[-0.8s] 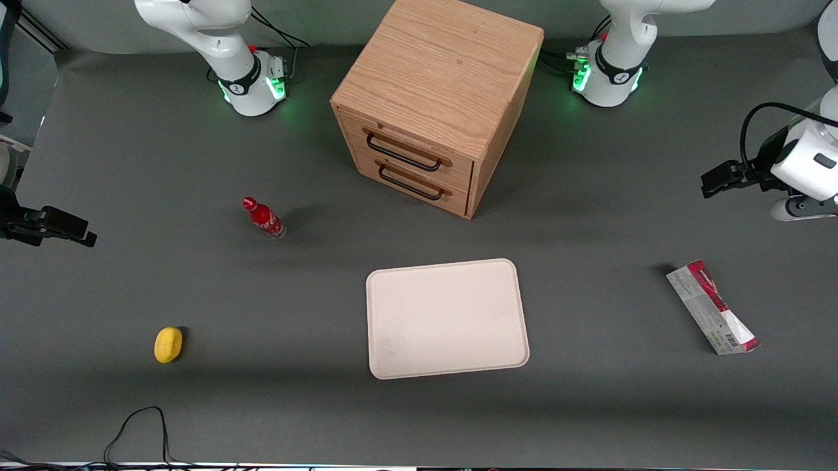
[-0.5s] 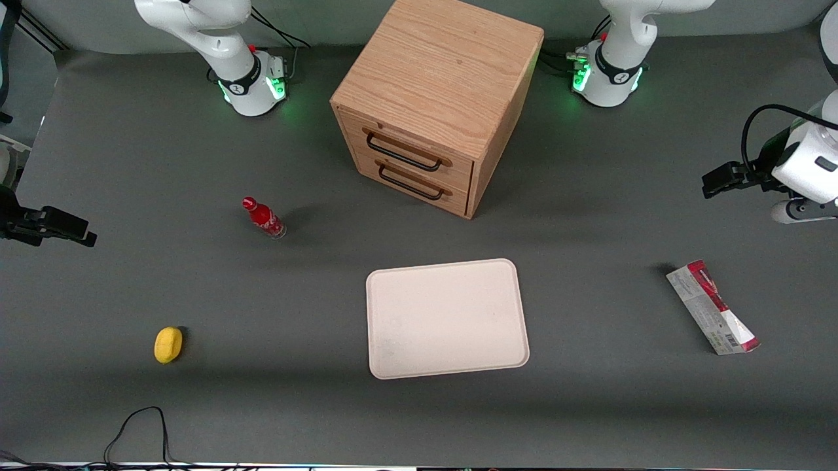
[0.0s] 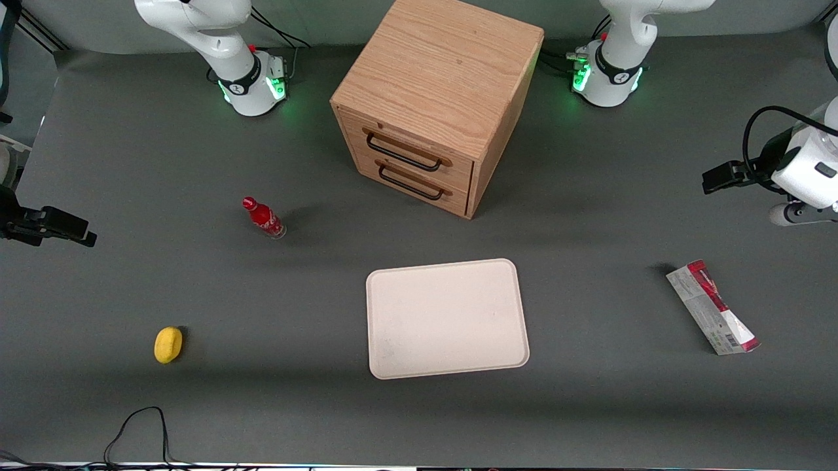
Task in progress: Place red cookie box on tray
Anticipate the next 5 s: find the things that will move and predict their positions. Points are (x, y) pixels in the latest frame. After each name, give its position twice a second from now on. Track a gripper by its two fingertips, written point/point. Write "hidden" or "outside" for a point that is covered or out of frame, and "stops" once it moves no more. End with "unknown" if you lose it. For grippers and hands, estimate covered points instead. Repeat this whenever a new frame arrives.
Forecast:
red and white cookie box: (712, 307) (712, 307) (712, 307) (712, 307) (712, 307) (712, 307) (712, 307) (712, 307) (713, 307) (717, 298) (733, 249)
gripper: (706, 189)/(759, 182) (730, 208)/(783, 199) (758, 275)/(807, 262) (752, 282)/(799, 266) (716, 297)/(753, 278) (714, 301)/(745, 282) (701, 306)/(731, 287) (698, 306)/(726, 289) (706, 300)/(709, 298) (709, 295)/(710, 295) (727, 236)/(728, 235)

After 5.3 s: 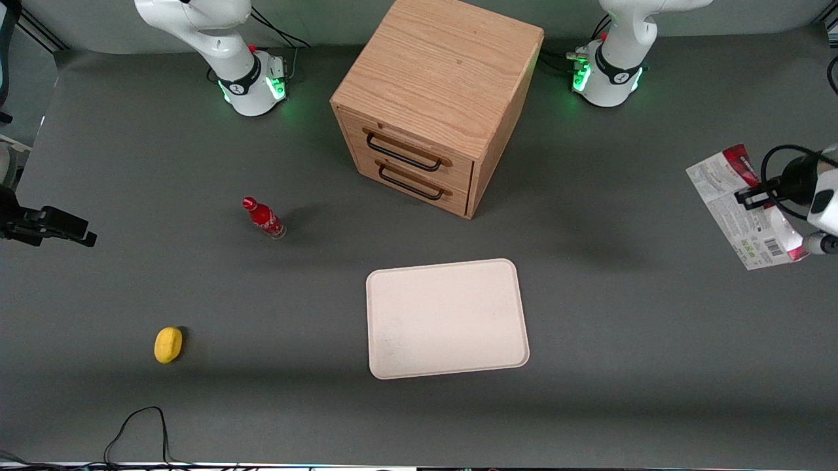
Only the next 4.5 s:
red and white cookie box: (746, 208) (678, 228) (576, 275) (523, 308) (510, 318) stops
gripper: (738, 198)/(740, 197) (668, 215)/(670, 214) (570, 266)/(571, 266) (517, 301)/(518, 301) (504, 310)/(505, 310) (502, 310)/(505, 310) (495, 313)/(527, 312) (548, 288)/(594, 286) (646, 228)/(697, 226) (724, 198)/(779, 194)

